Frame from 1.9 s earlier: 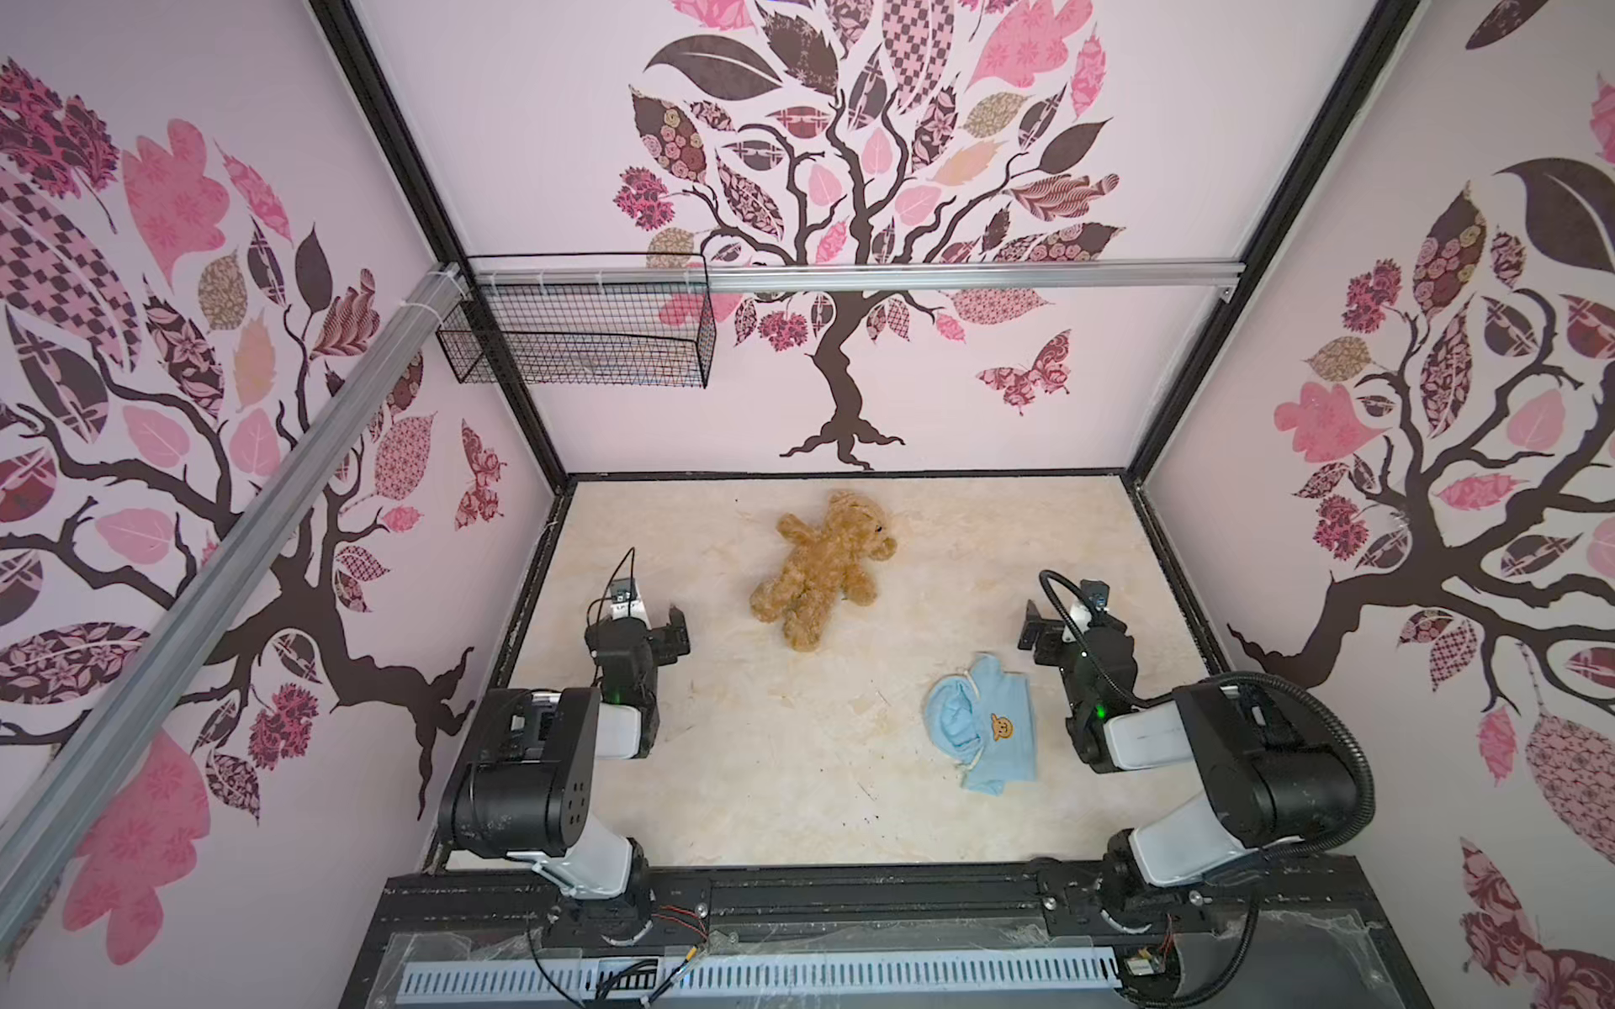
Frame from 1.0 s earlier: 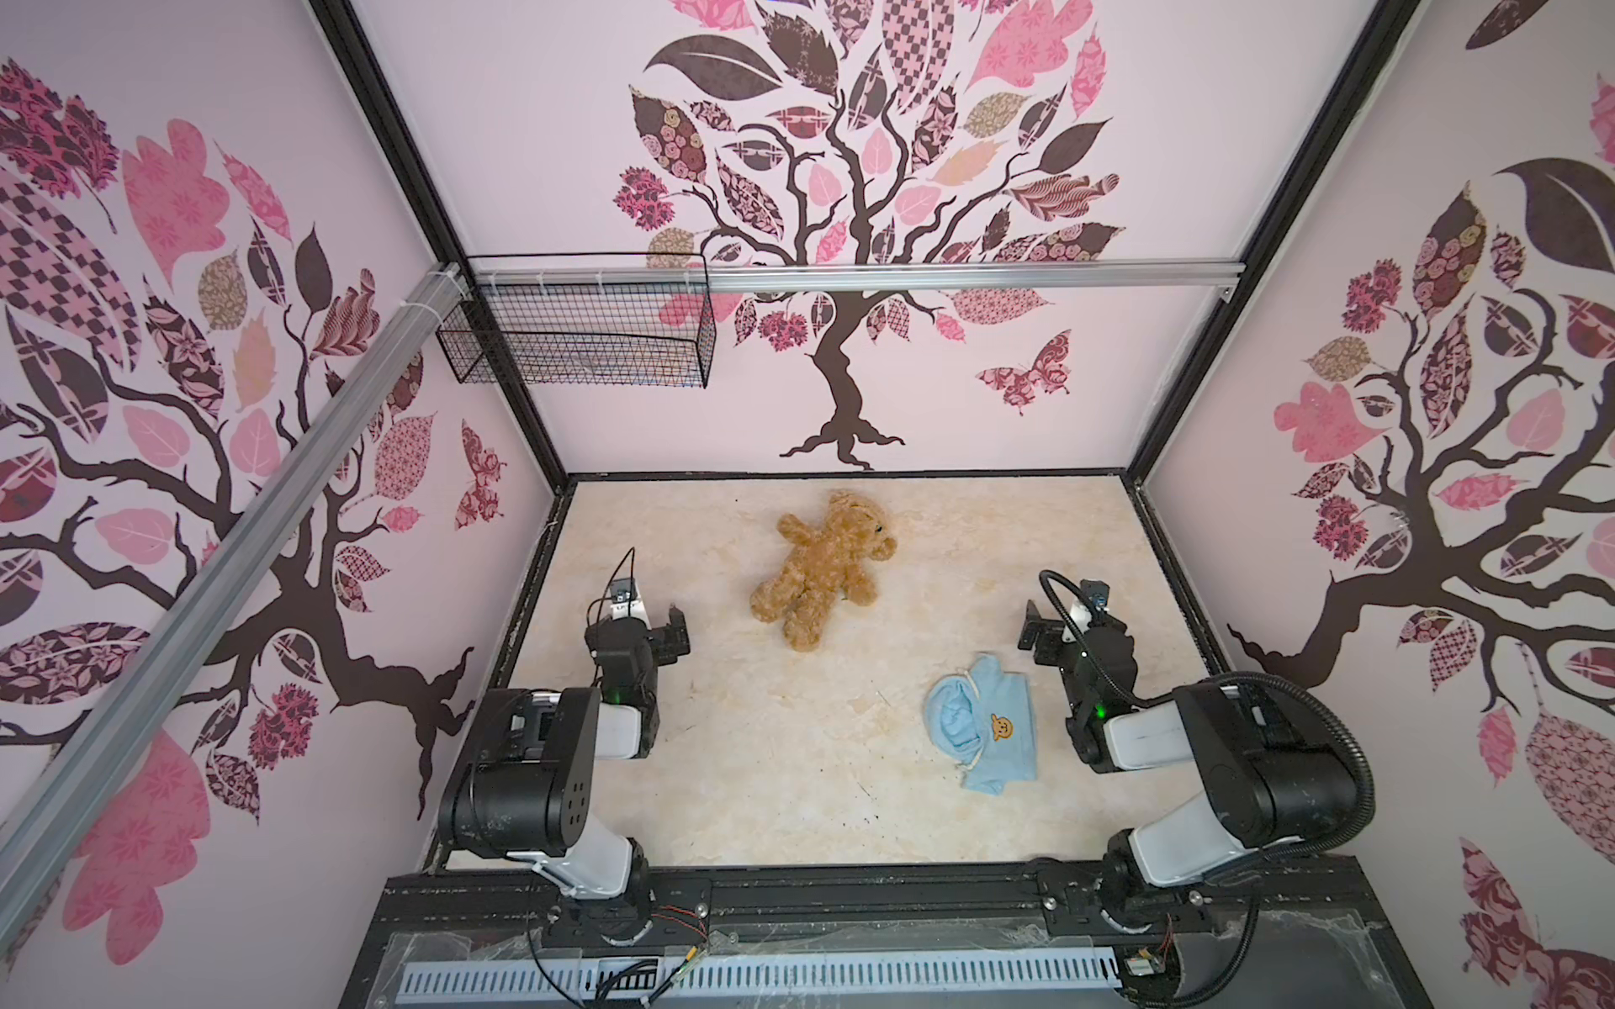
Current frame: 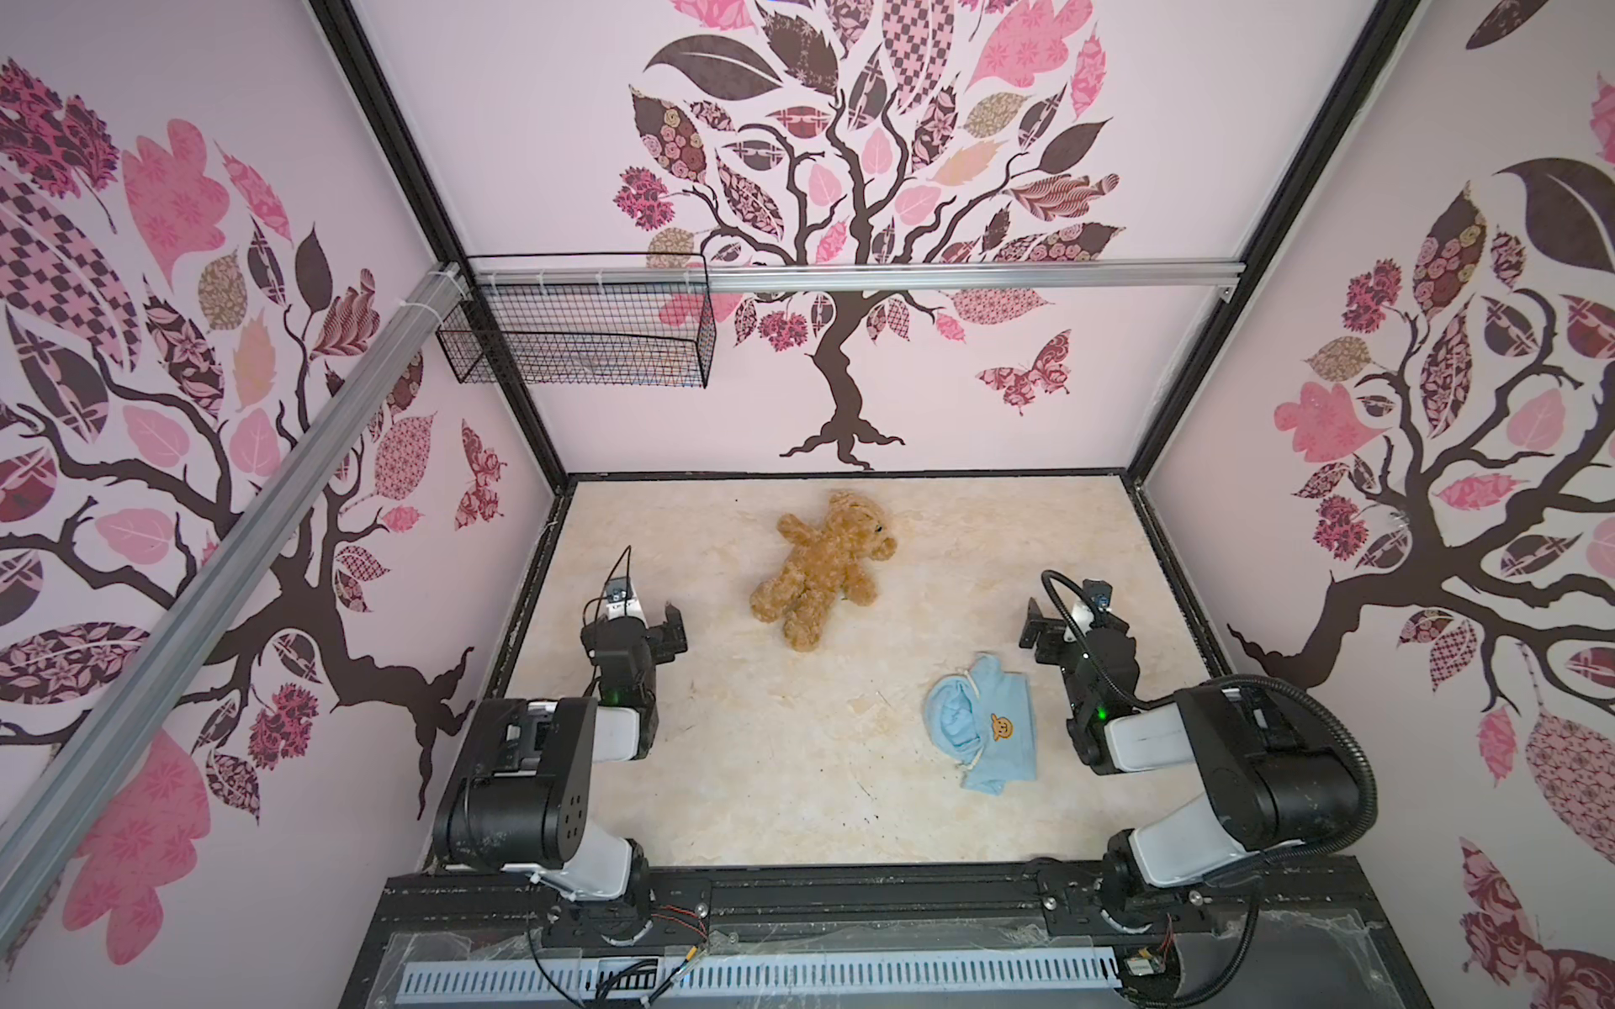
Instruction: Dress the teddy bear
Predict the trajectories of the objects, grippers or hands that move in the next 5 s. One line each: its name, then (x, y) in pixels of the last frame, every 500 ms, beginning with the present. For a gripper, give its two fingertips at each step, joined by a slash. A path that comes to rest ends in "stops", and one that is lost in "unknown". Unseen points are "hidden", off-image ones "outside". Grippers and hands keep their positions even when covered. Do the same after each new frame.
brown teddy bear: (825, 565) (825, 565) (825, 565) (828, 565) (845, 615) (842, 614) (843, 615) (865, 641) (853, 613) (863, 595) (865, 586)
robot's left gripper: (606, 615)/(666, 603) (605, 585)/(662, 561) (707, 576)/(760, 562) (785, 576)/(808, 571) (831, 670)/(864, 665) (762, 633)/(808, 623) (729, 637)/(771, 613) (722, 649)/(760, 621) (776, 621)/(814, 604) (819, 580)/(856, 574) (862, 570)/(877, 568)
robot's right gripper: (1032, 601)/(1093, 607) (1045, 561)/(1101, 578) (934, 589)/(985, 594) (909, 622)/(957, 620) (903, 617)/(953, 614) (838, 632)/(883, 611) (829, 635)/(853, 619) (854, 659)/(871, 646) (850, 639)/(873, 626) (855, 616)/(881, 606) (848, 610)/(879, 600)

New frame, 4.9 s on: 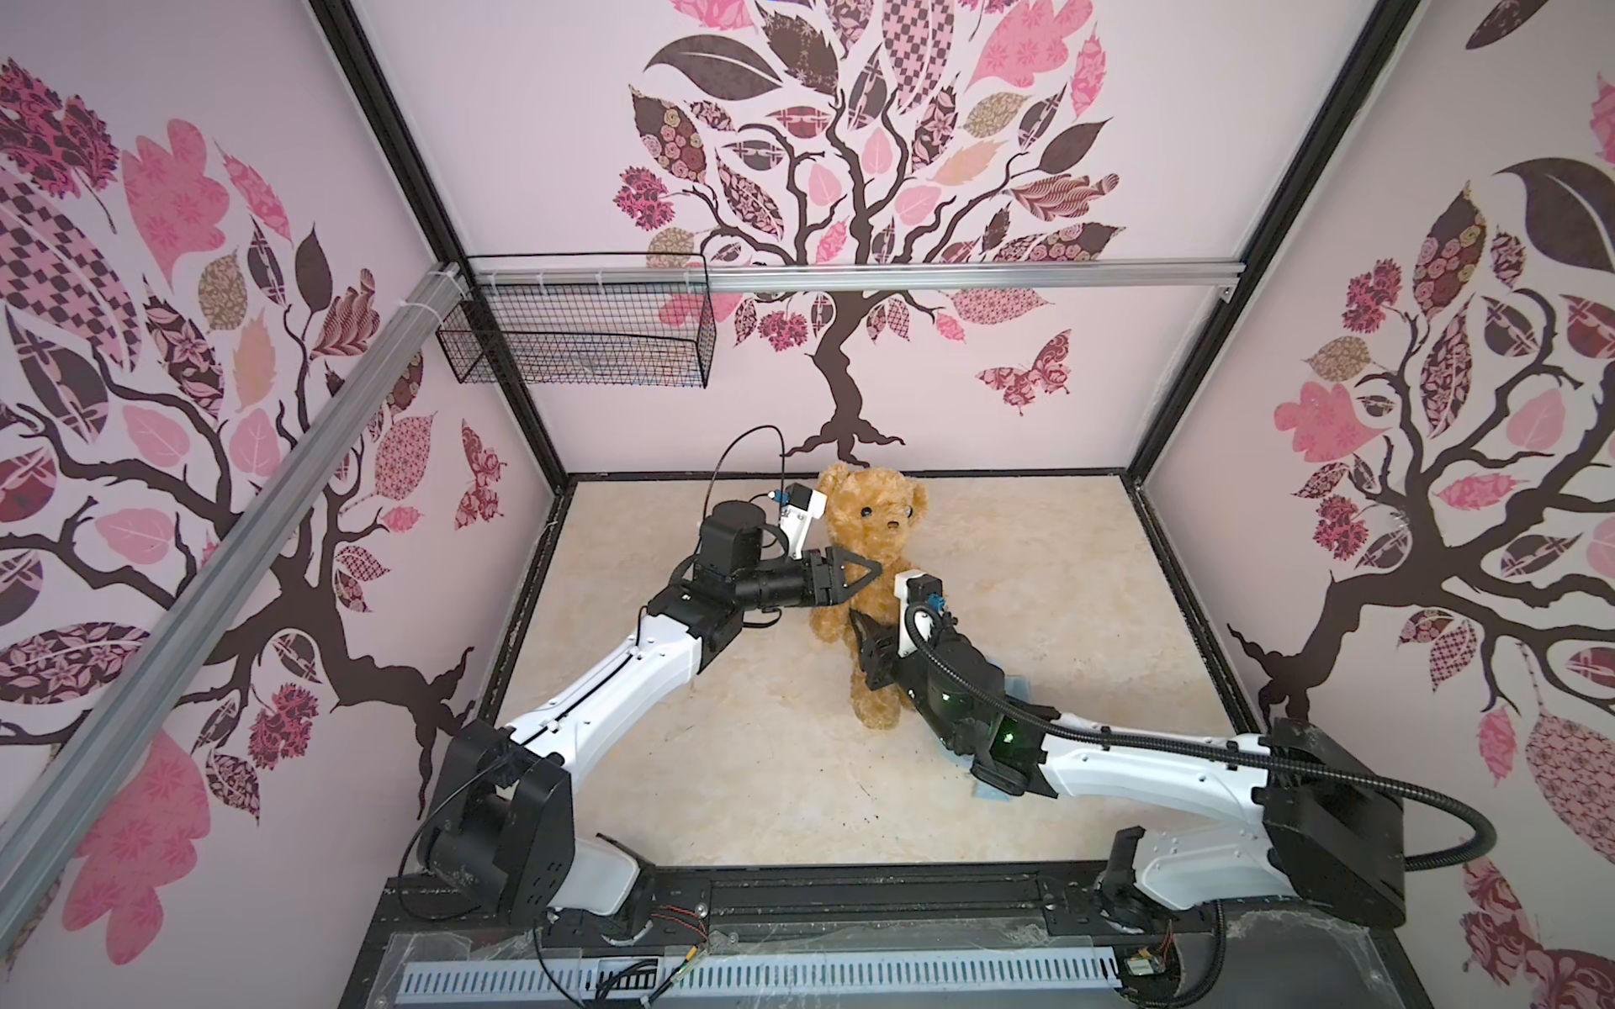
brown teddy bear: (871, 580) (842, 607) (858, 704) (853, 714) (851, 710) (850, 709) (850, 709) (850, 709) (850, 709) (890, 709) (950, 708)
light blue toy hoodie: (989, 734) (989, 734) (989, 734) (989, 734) (972, 713) (923, 658) (897, 634) (823, 625) (734, 618) (748, 629) (795, 659)
robot's left gripper: (858, 572)/(879, 569) (849, 580)/(859, 580) (850, 679)/(861, 674) (834, 697)/(857, 686) (763, 657)/(817, 646) (843, 656)/(891, 666) (886, 635)/(893, 636) (750, 604)/(752, 603) (728, 594)/(730, 594) (731, 599)/(733, 599) (835, 636)/(836, 636)
robot's right gripper: (849, 610)/(877, 601) (841, 638)/(899, 612) (945, 645)/(992, 647) (961, 707)/(993, 709) (970, 691)/(974, 692) (932, 629)/(933, 630) (911, 607)/(913, 608) (880, 657)/(922, 660) (824, 663)/(878, 659) (819, 639)/(847, 639) (949, 638)/(969, 642)

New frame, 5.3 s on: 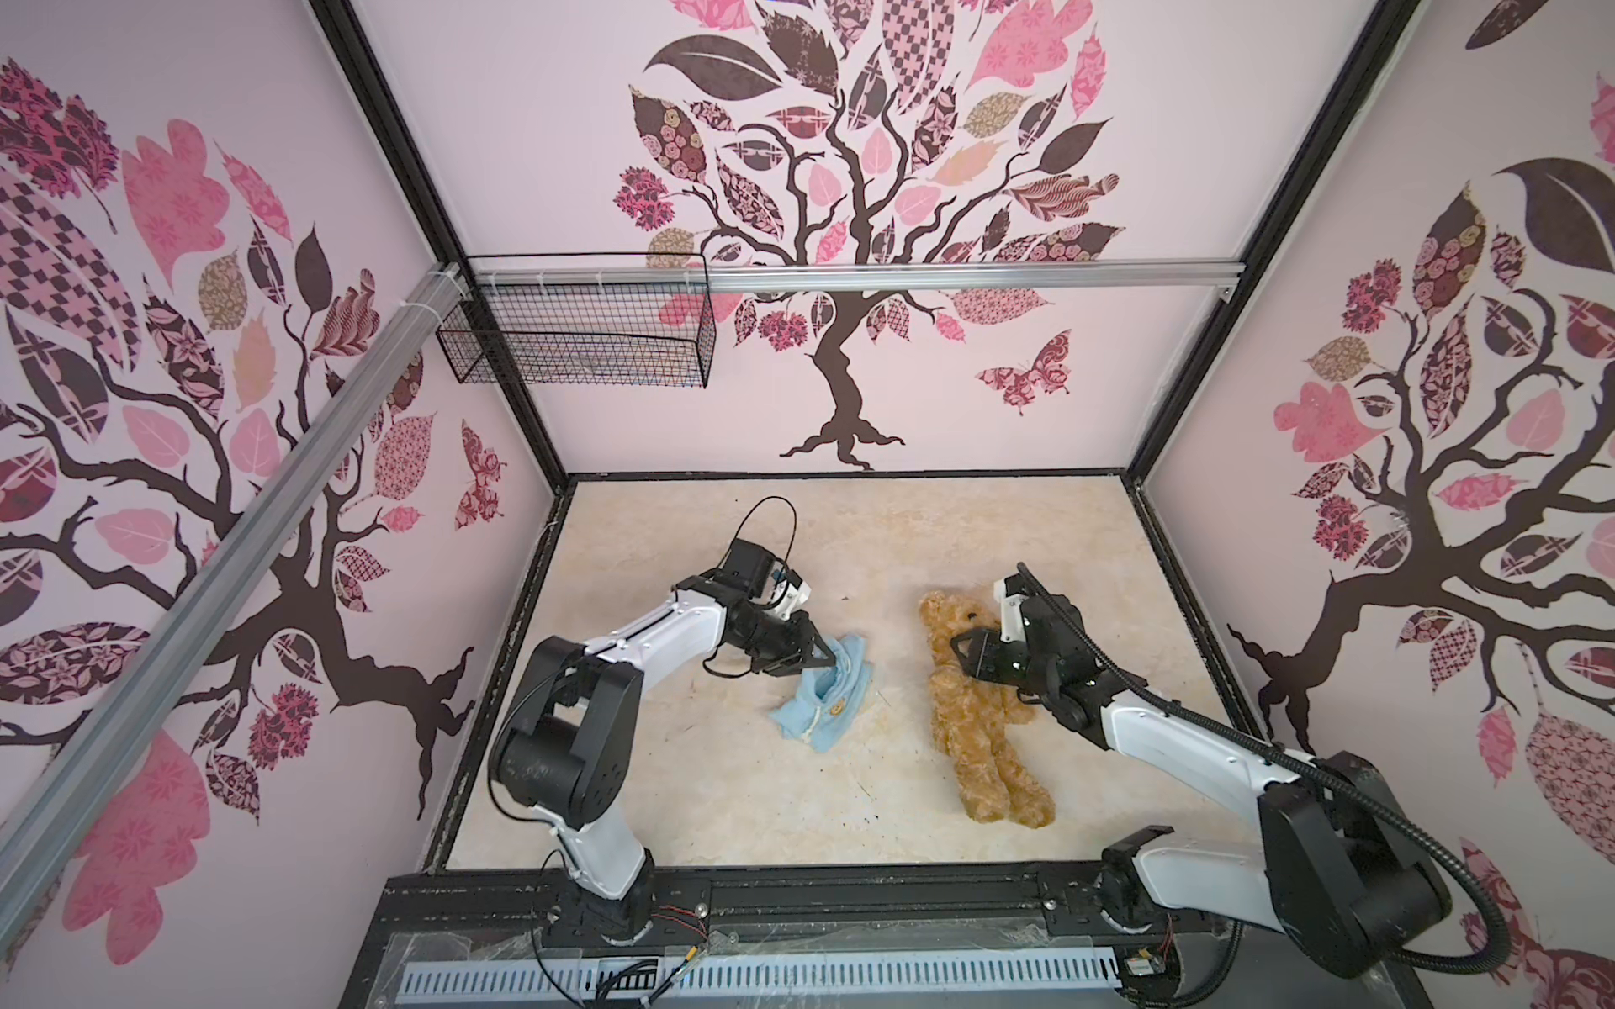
brown teddy bear: (982, 706) (981, 721) (984, 726) (984, 726) (984, 726) (982, 734) (946, 792) (927, 773) (914, 767) (907, 767) (915, 785)
robot's left gripper: (821, 664)/(833, 660) (756, 615)/(801, 619) (823, 694)/(852, 713) (827, 685)/(845, 697) (830, 682)/(837, 686) (819, 668)/(820, 668) (810, 651)/(811, 652) (822, 661)/(823, 662) (820, 676)/(827, 677) stops
robot's right gripper: (952, 641)/(971, 645) (947, 660)/(965, 663) (952, 661)/(971, 664) (950, 661)/(970, 663) (949, 661)/(969, 663) (943, 666)/(962, 666) (893, 733)/(910, 722) (880, 721)/(895, 711) (856, 715)/(869, 709) (855, 714)/(868, 709) (865, 739)/(879, 728)

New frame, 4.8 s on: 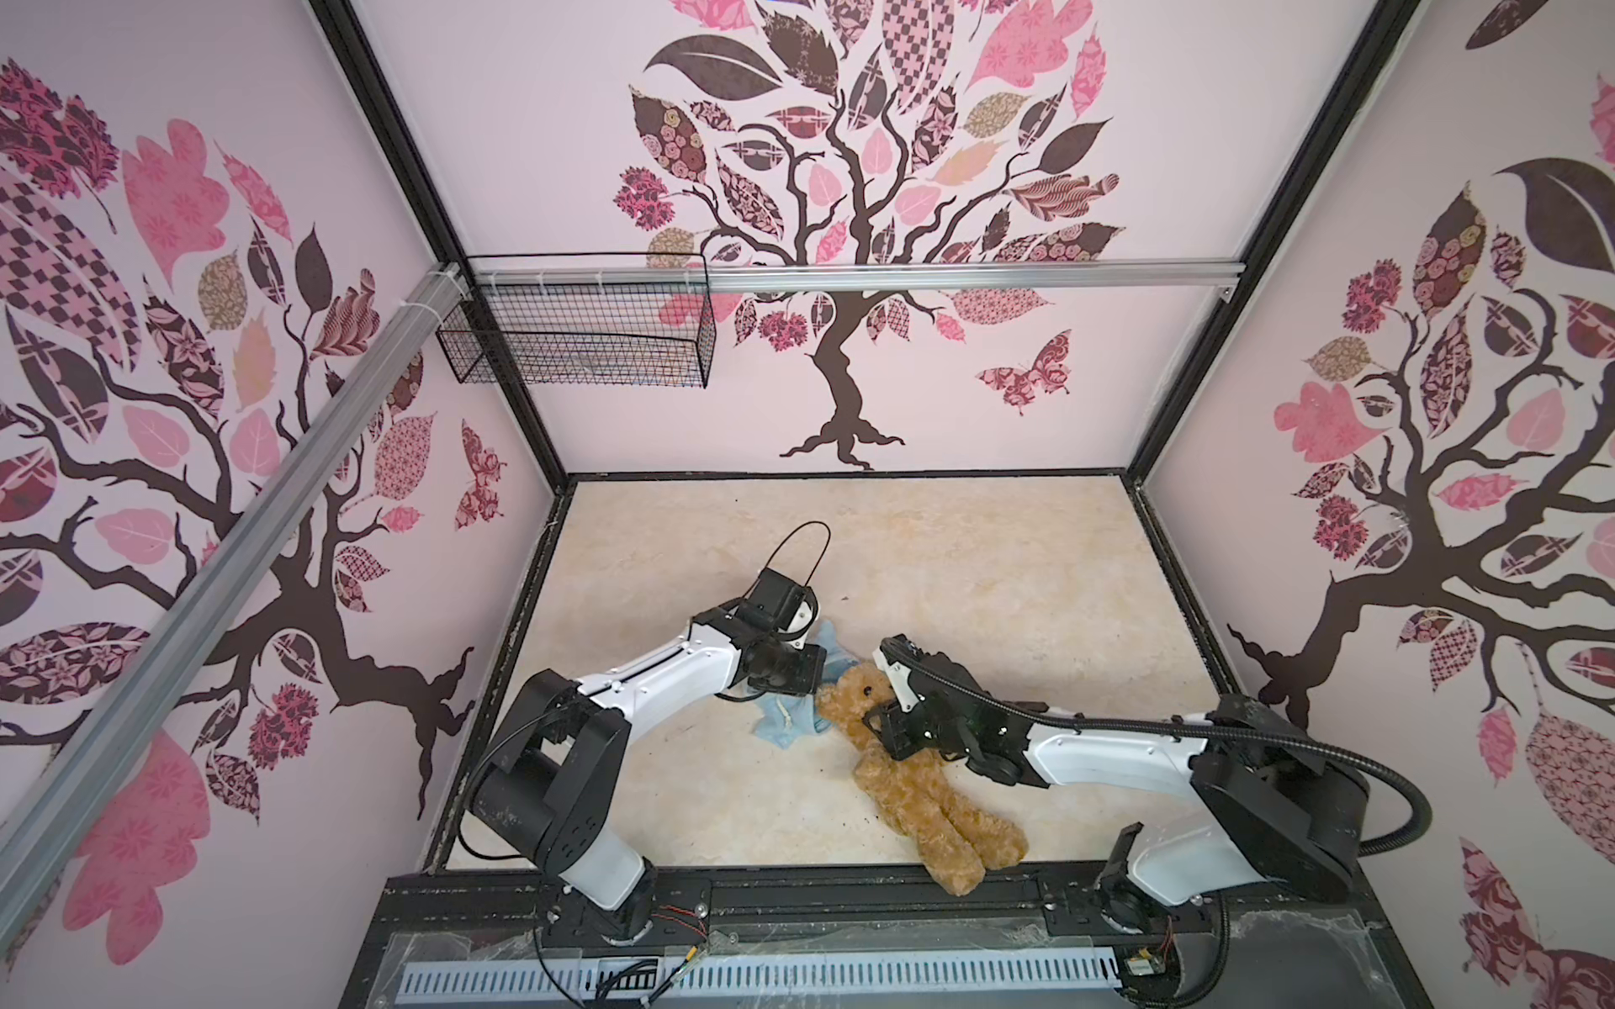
brown teddy bear: (911, 772) (921, 805) (916, 782) (911, 767) (911, 769) (911, 779) (906, 779) (905, 777) (910, 779) (913, 765) (917, 760)
light blue toy hoodie: (797, 686) (802, 699) (795, 709) (782, 711) (787, 716) (797, 709) (810, 696) (824, 686) (831, 686) (843, 686) (845, 690)
robot's left gripper: (816, 680)/(818, 680) (816, 687)/(818, 687) (808, 702)/(810, 703) (809, 703)/(810, 704) (823, 692)/(824, 692) (847, 680)/(849, 681) (865, 672)/(866, 672) (876, 689)/(877, 689) (862, 685)/(886, 690) (803, 649)/(830, 653) (816, 677)/(828, 680)
robot's right gripper: (862, 719)/(876, 712) (857, 772)/(865, 759) (853, 754)/(857, 744) (851, 724)/(859, 716) (850, 723)/(860, 715) (842, 738)/(850, 726) (831, 739)/(837, 727) (841, 714)/(850, 705) (848, 715)/(856, 706) (861, 716)/(867, 704) (866, 715)/(871, 702)

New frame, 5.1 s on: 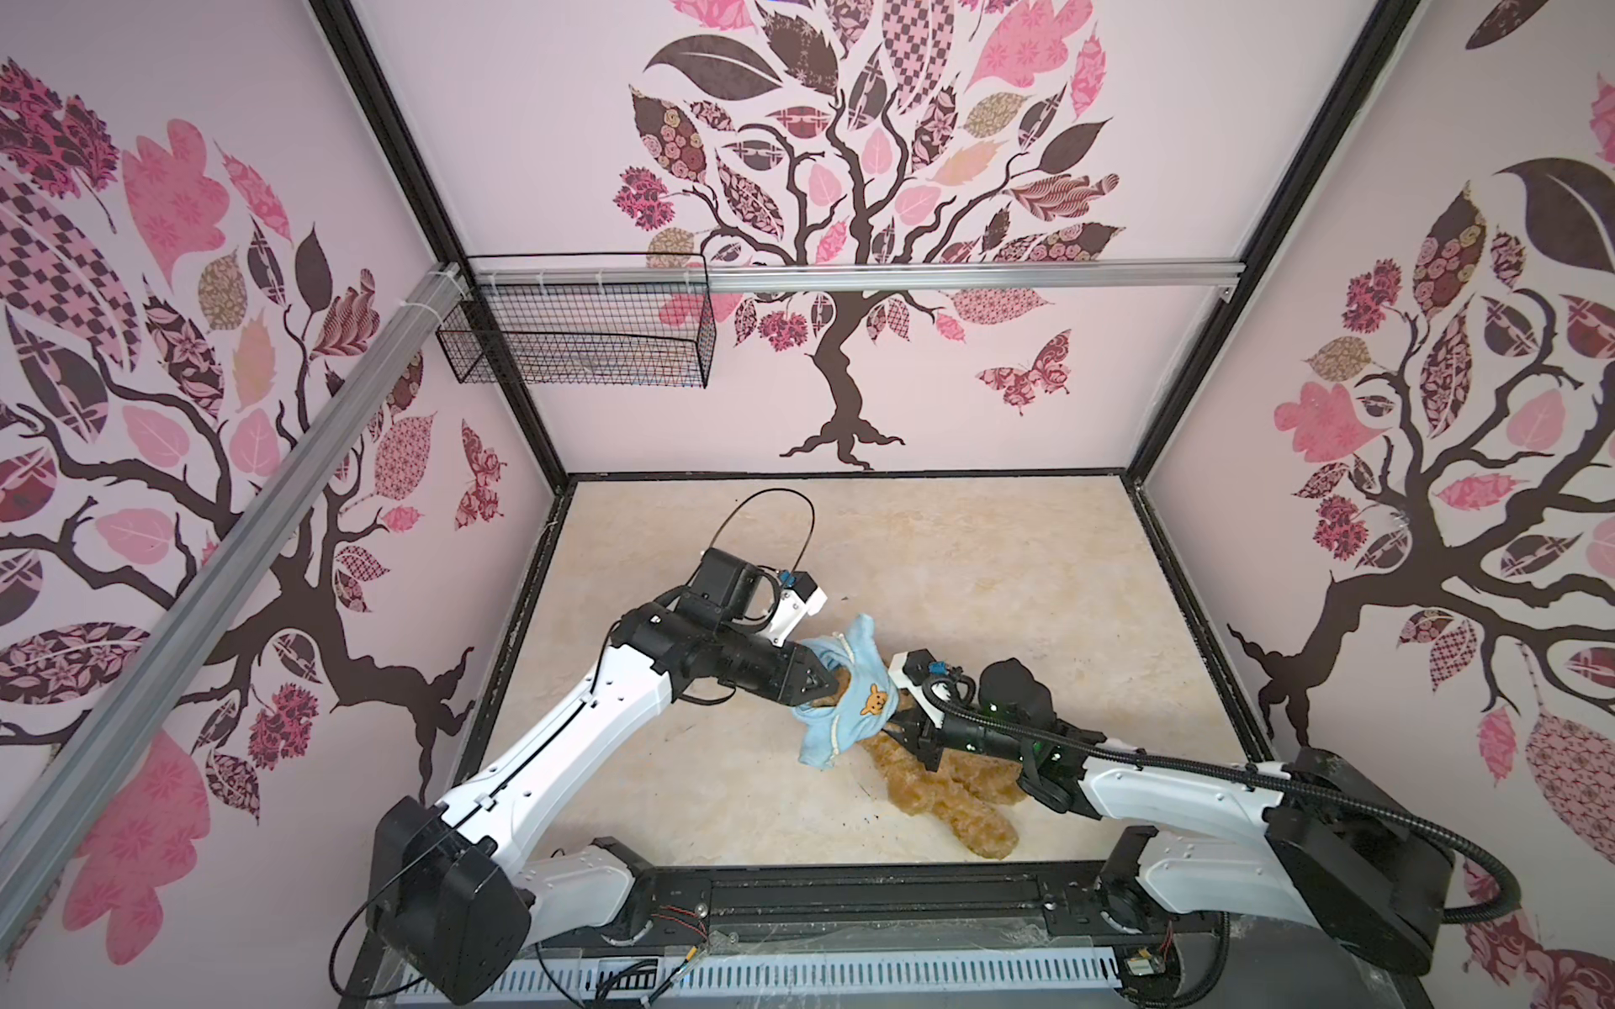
brown teddy bear: (918, 759) (914, 755) (911, 751) (910, 747) (901, 742) (891, 720) (881, 699) (873, 681) (871, 681) (871, 694) (869, 704)
light blue toy hoodie: (845, 691) (841, 690) (838, 688) (839, 685) (831, 679) (824, 670) (816, 661) (810, 653) (810, 653) (827, 655) (828, 652)
robot's left gripper: (822, 684)/(835, 688) (838, 677)/(857, 683) (822, 678)/(845, 682) (835, 684)/(859, 689) (844, 685)/(859, 687) (837, 677)/(839, 677) (822, 654)/(823, 656) (824, 656)/(826, 659) (822, 658)/(824, 661) (820, 666)/(821, 669) (809, 660)/(810, 662)
robot's right gripper: (864, 715)/(869, 702) (861, 718)/(865, 705) (858, 710)/(862, 698) (851, 709)/(855, 696) (842, 711)/(847, 697) (842, 716)/(867, 670) (877, 681)/(895, 647) (841, 643)/(848, 635) (837, 628)/(839, 626) (874, 621)/(875, 621) (888, 637)/(889, 638)

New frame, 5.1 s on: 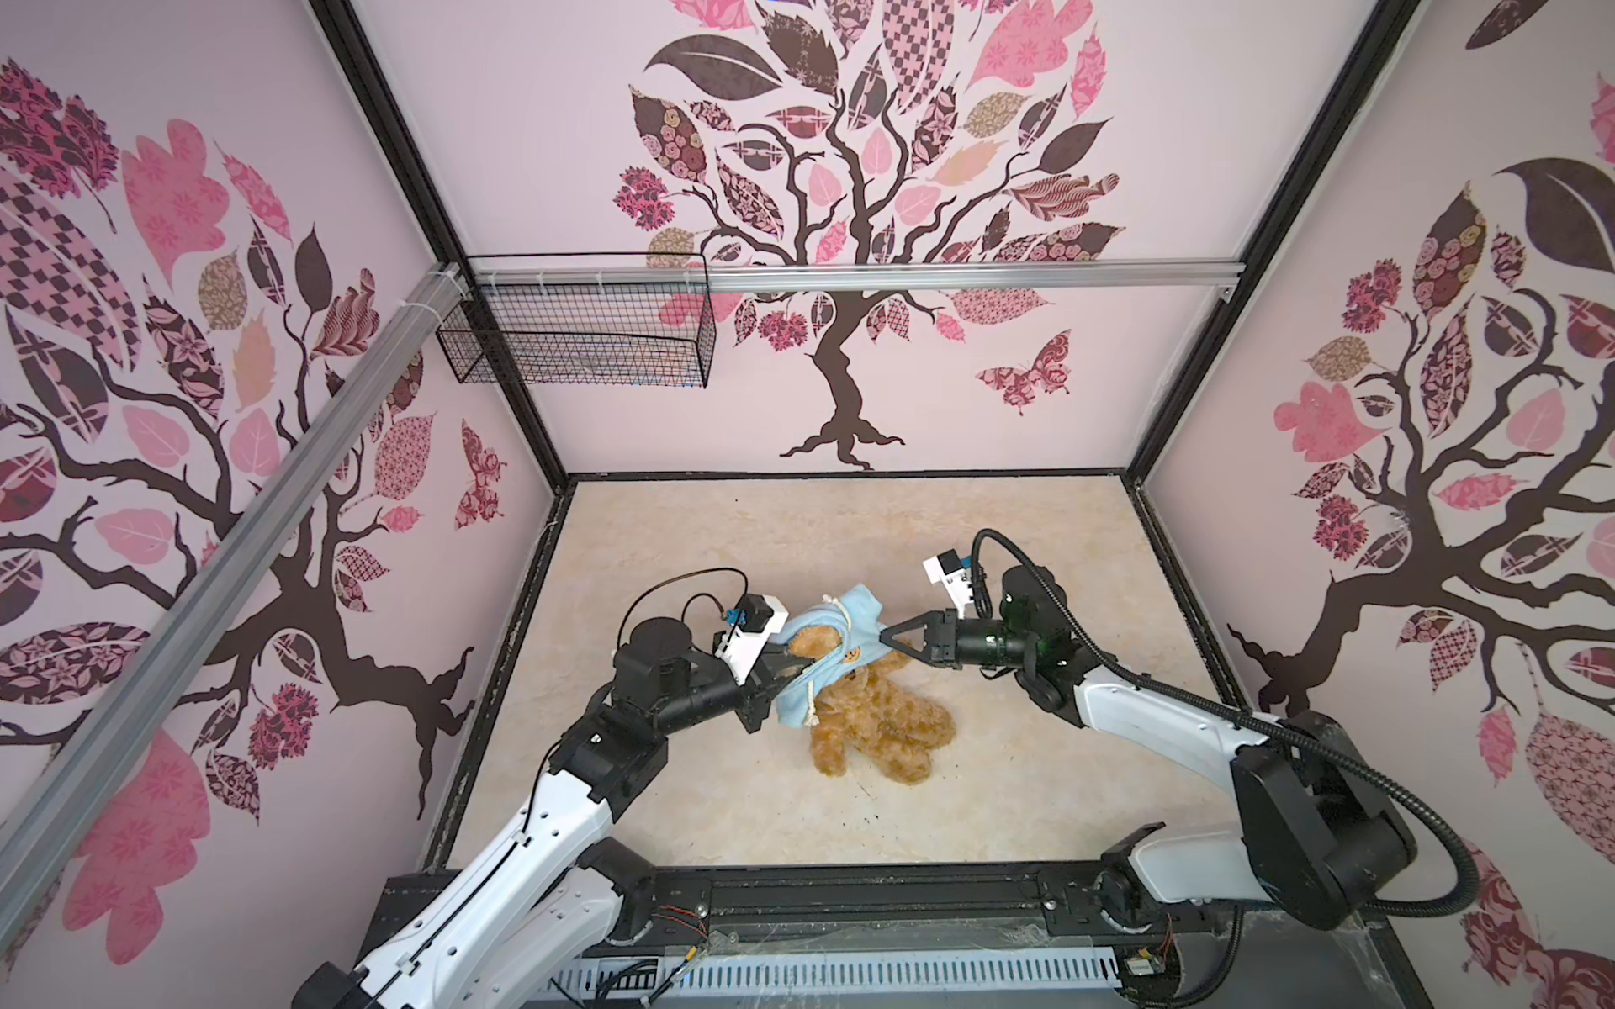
brown teddy bear: (868, 706) (864, 667) (874, 661) (880, 663) (873, 662) (863, 661) (862, 660) (871, 674) (891, 699) stops
light blue toy hoodie: (828, 651) (803, 634) (821, 641) (825, 642) (820, 642) (817, 648) (822, 650) (833, 658) (853, 671) (850, 671) (865, 676)
robot's left gripper: (808, 654)/(810, 657) (803, 637)/(806, 637) (824, 642)/(826, 642) (830, 645)/(831, 644) (818, 641)/(819, 640) (804, 643)/(805, 643) (808, 654)/(810, 654) (813, 654)/(814, 656) (829, 675)/(830, 679) (831, 678)/(831, 681) (824, 687)/(825, 691)
robot's right gripper: (883, 636)/(883, 636) (885, 637)/(893, 635) (845, 688)/(847, 683) (838, 681)/(840, 677) (848, 676)/(848, 676) (869, 693)/(870, 692) (899, 676)/(900, 675) (908, 674)/(915, 667) (895, 648)/(901, 644) (877, 648)/(879, 648) (928, 652)/(928, 653)

